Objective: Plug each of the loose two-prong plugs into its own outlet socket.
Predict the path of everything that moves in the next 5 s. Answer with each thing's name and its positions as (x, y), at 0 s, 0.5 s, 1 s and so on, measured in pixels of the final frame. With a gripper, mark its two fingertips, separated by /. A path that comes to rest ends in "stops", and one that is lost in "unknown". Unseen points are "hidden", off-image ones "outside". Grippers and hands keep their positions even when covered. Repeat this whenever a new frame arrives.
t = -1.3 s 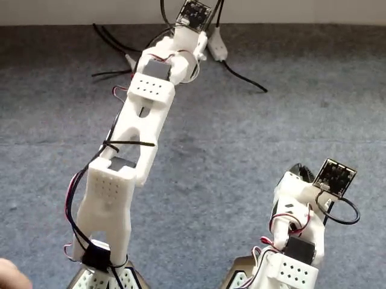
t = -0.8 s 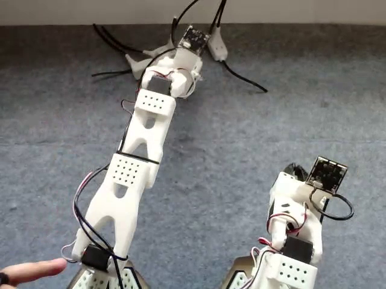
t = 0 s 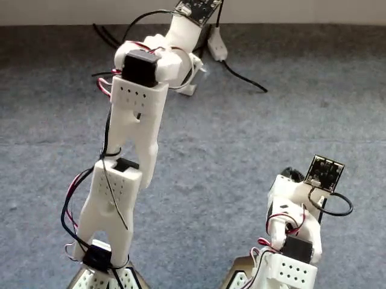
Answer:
left gripper: (174, 67)/(194, 72) (149, 87)/(164, 91) (127, 157)/(138, 160) (121, 208)/(128, 210) (121, 212)/(129, 213) stops
right gripper: (287, 169)/(293, 170) (246, 188)/(252, 189) (243, 193)/(250, 193) stops

